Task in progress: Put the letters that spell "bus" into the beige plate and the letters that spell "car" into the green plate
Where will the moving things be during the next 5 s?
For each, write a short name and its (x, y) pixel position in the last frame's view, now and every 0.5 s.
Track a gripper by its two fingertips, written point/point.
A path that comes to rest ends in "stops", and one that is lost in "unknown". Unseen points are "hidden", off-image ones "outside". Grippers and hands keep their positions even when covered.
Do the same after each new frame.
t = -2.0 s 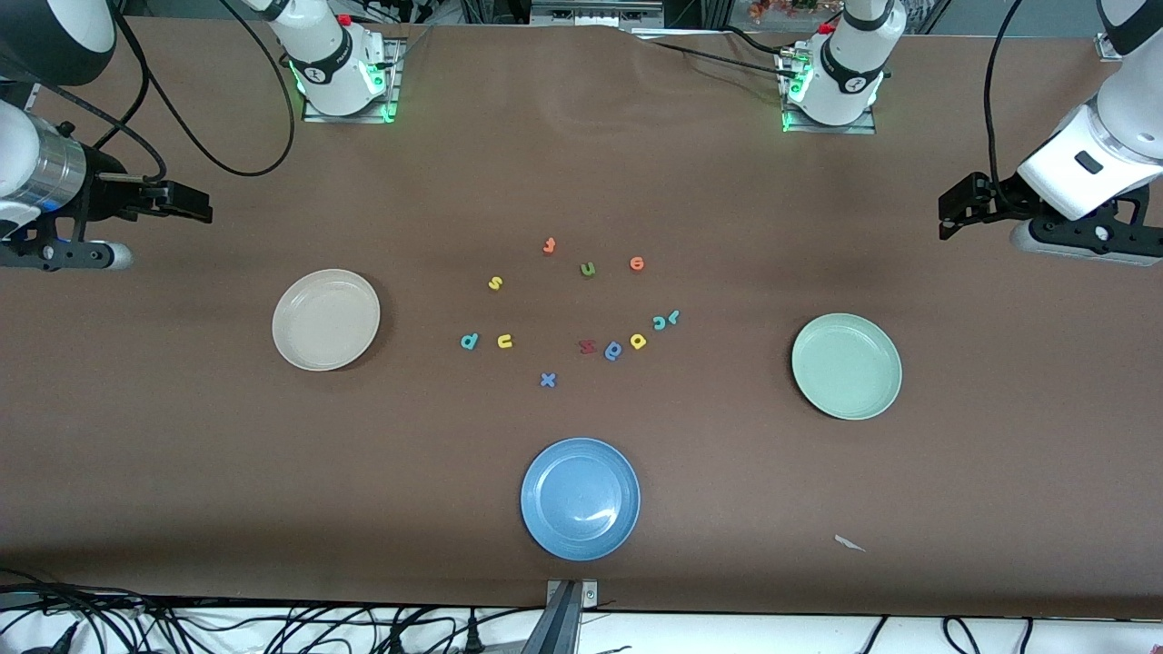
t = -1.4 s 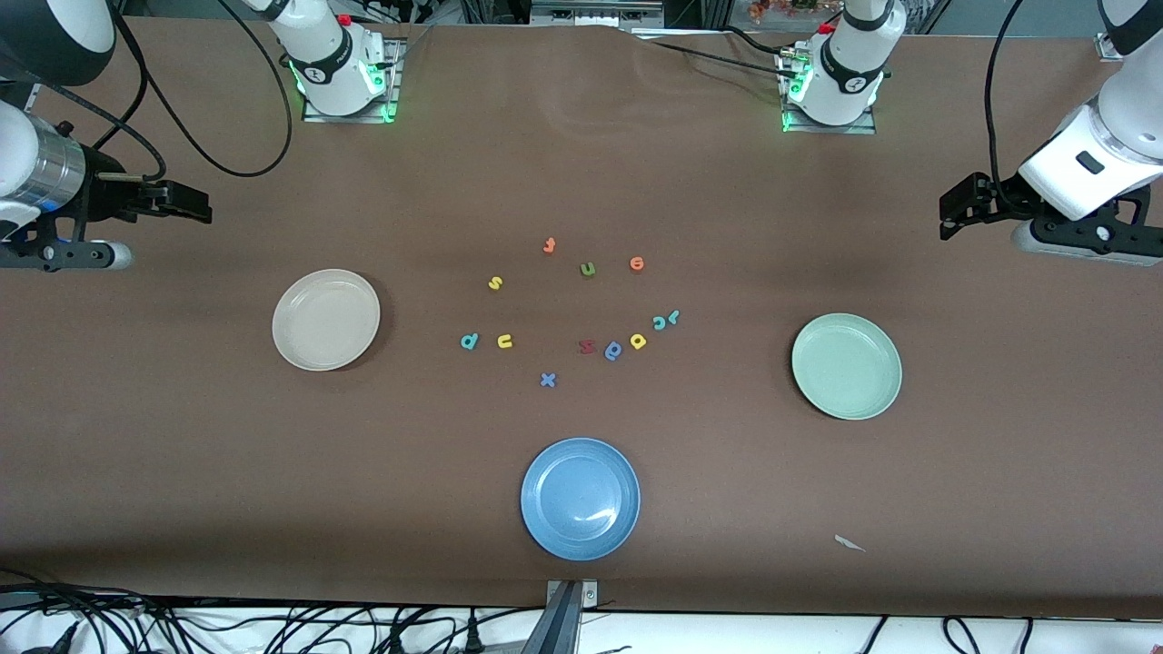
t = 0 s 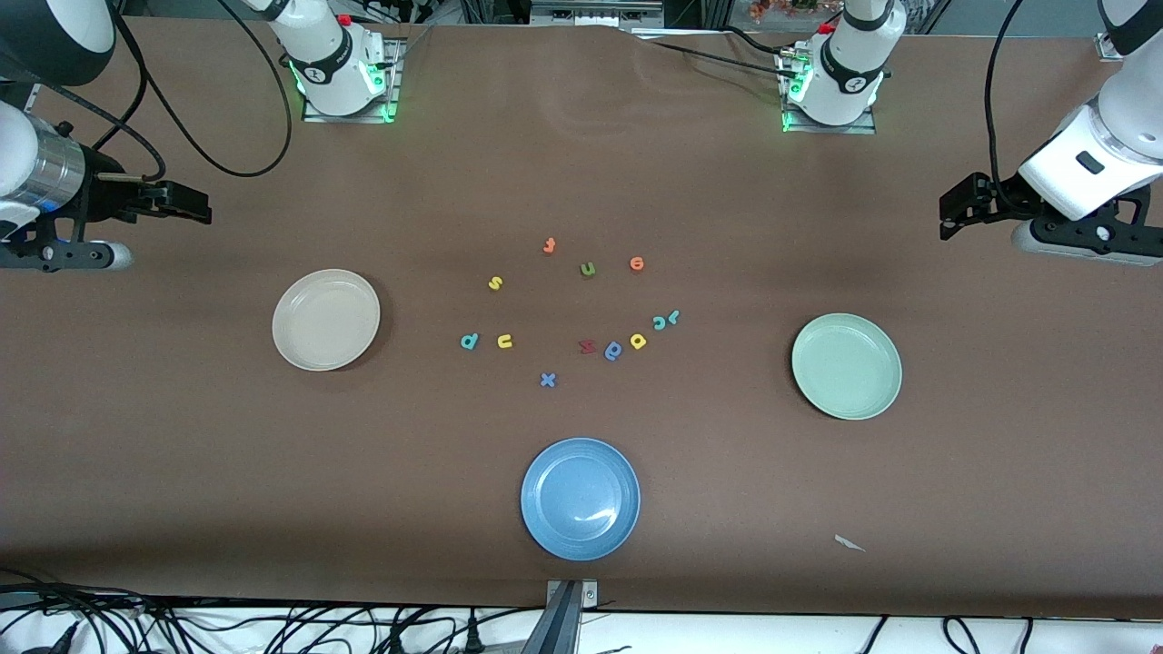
robot's left gripper: (944, 233)/(1019, 243) (944, 233)/(1019, 243) (944, 233)/(1019, 243) (944, 233)/(1019, 243) (944, 233)/(1019, 243) (944, 233)/(1019, 243) (944, 233)/(1018, 242) (944, 232)/(1018, 242) (941, 232)/(1015, 242) (939, 231)/(1013, 242) (856, 218)/(924, 238)

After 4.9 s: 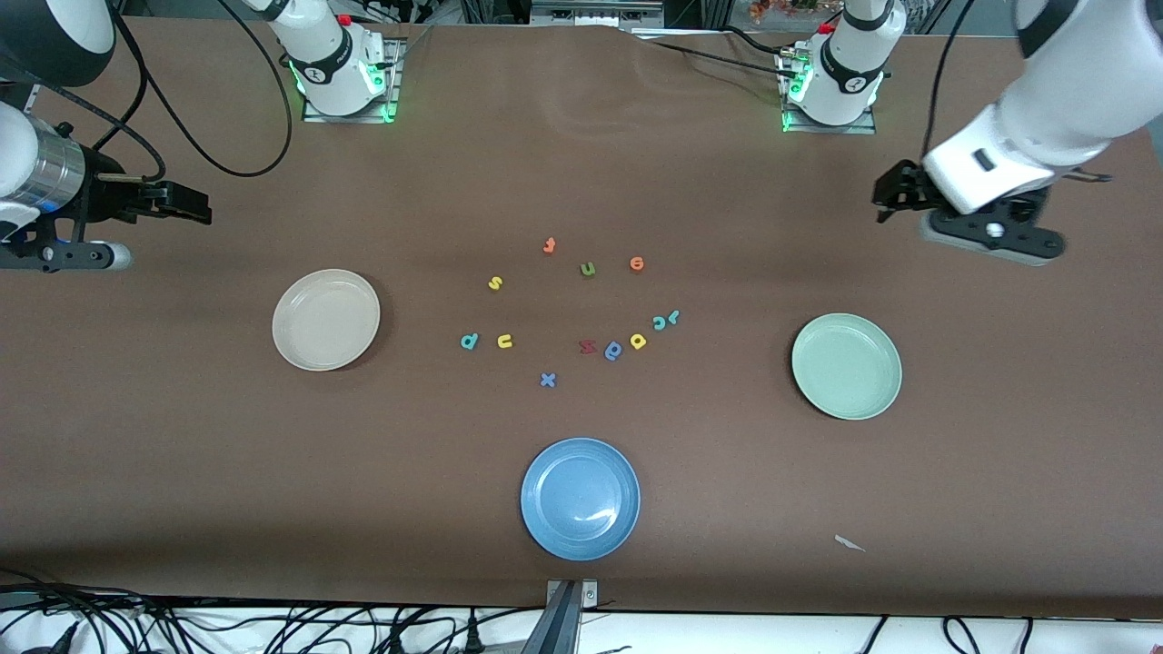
teal letter b: (469, 340) (469, 340) (469, 340) (469, 340) hidden hidden hidden hidden hidden hidden (325, 307)
teal letter r: (672, 316) (672, 316) hidden hidden hidden hidden hidden hidden hidden hidden (821, 378)
robot's left gripper: (884, 217)/(955, 234) (765, 261)/(820, 287) (663, 296)/(705, 324) (655, 309)/(691, 330) (659, 308)/(690, 327) (669, 316)/(677, 321) (711, 335)/(719, 339) (819, 368)/(828, 372) (779, 357)/(812, 373) (669, 316)/(714, 337) (633, 311)/(670, 329)
robot's right gripper: (140, 217)/(207, 218) (144, 223)/(211, 224) (229, 259)/(289, 267) (367, 292)/(415, 308) (435, 319)/(473, 342) (450, 327)/(486, 351) (461, 338)/(479, 349) (463, 341)/(475, 348) (398, 336)/(411, 342) (326, 308)/(340, 310) (326, 304)/(367, 310)

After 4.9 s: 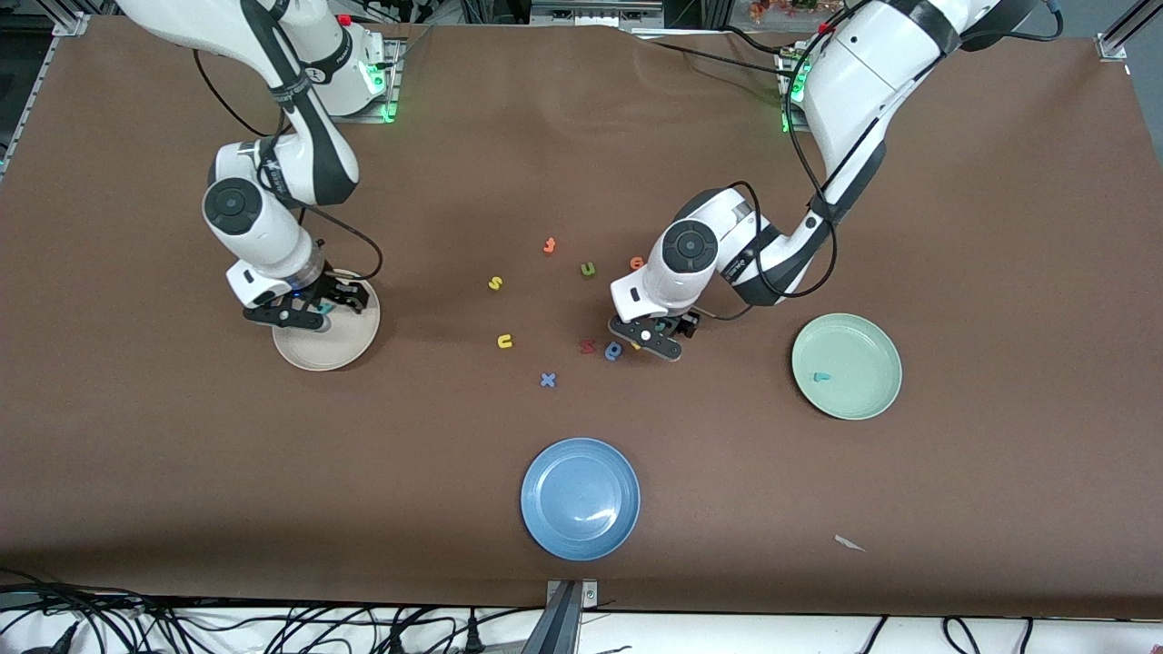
robot's left gripper: (632, 310)/(671, 330) (644, 318)/(662, 327) (651, 322)/(666, 329) (658, 321)/(665, 324) (680, 327)/(685, 329) (784, 363)/(789, 366) (821, 372)/(841, 383) (721, 336)/(766, 363) (630, 314)/(667, 346) (622, 319)/(654, 351) (628, 331)/(650, 354)
robot's right gripper: (321, 304)/(359, 310) (402, 290)/(441, 309) (458, 276)/(490, 303) (468, 273)/(499, 300) (473, 273)/(500, 297) (476, 274)/(501, 295) (482, 274)/(505, 293) (492, 282)/(500, 288) (474, 288)/(483, 293) (386, 307)/(397, 310) (327, 303)/(339, 303)

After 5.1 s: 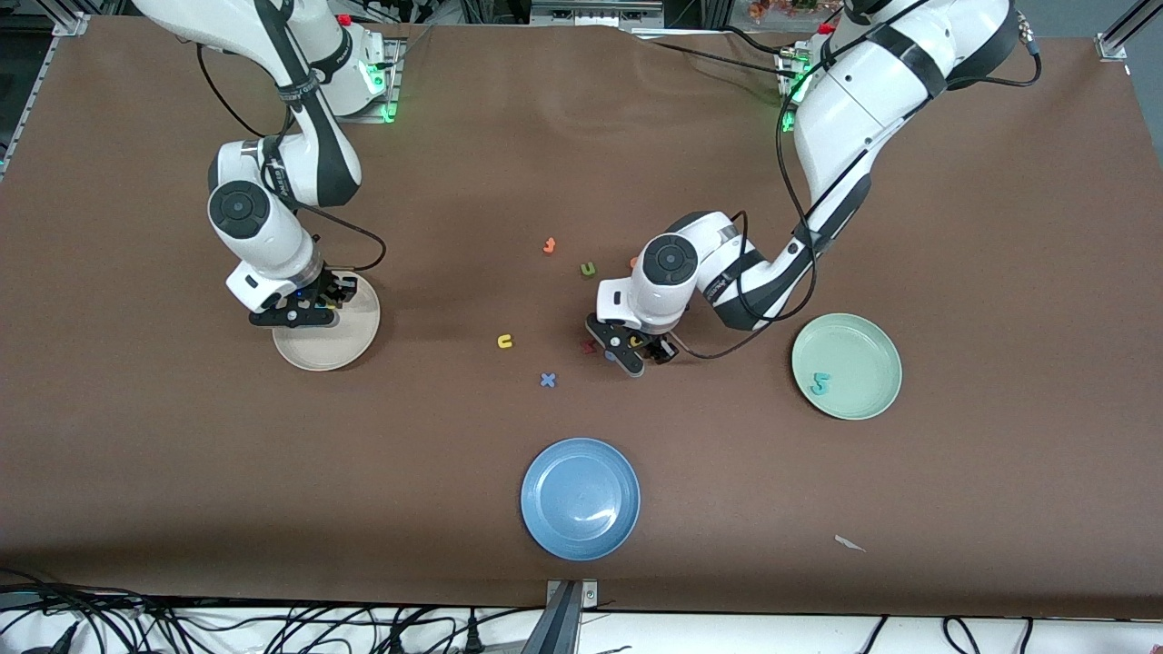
yellow letter u: (505, 342) (505, 342) (505, 342) (505, 342) (505, 342) (505, 342) (505, 342) (505, 342) (505, 342) (477, 347) (375, 318)
yellow letter a: hidden hidden (710, 376) hidden hidden (840, 385) stops
robot's left gripper: (630, 334)/(648, 353) (637, 342)/(646, 352) (705, 371)/(717, 380) (830, 385)/(843, 394) (821, 365)/(858, 391) (843, 342)/(900, 368) (905, 299)/(974, 322) (970, 282)/(1039, 291) (971, 257)/(1041, 264) (973, 242)/(1044, 249) (976, 239)/(1047, 245)
robot's right gripper: (325, 305)/(339, 304) (325, 311)/(373, 308) (396, 326)/(446, 320) (450, 334)/(498, 333) (476, 335)/(522, 336) (488, 336)/(520, 338) (497, 336)/(515, 337) (498, 337)/(511, 337) (498, 337)/(510, 338) (468, 339)/(481, 341) (349, 307)/(362, 308)

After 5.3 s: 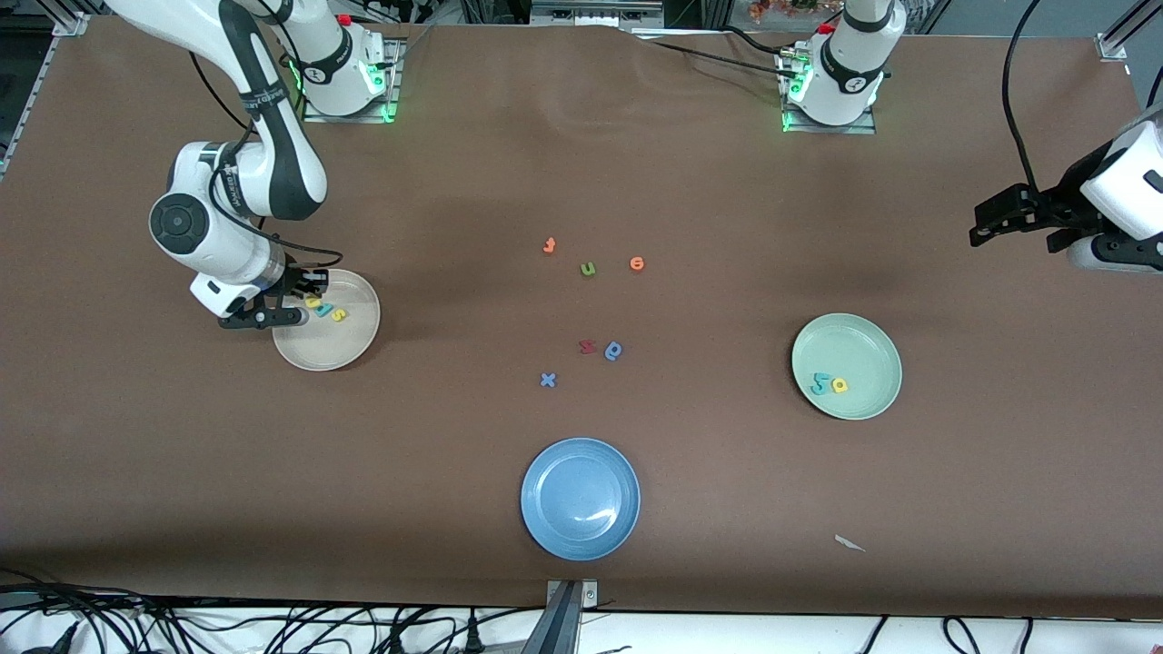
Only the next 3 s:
robot's right gripper: (304, 295)/(318, 294) (283, 296)/(332, 294) (266, 278)/(321, 282) (186, 245)/(249, 249) (150, 191)/(218, 196) (126, 203)/(192, 208) (129, 208)/(195, 211)

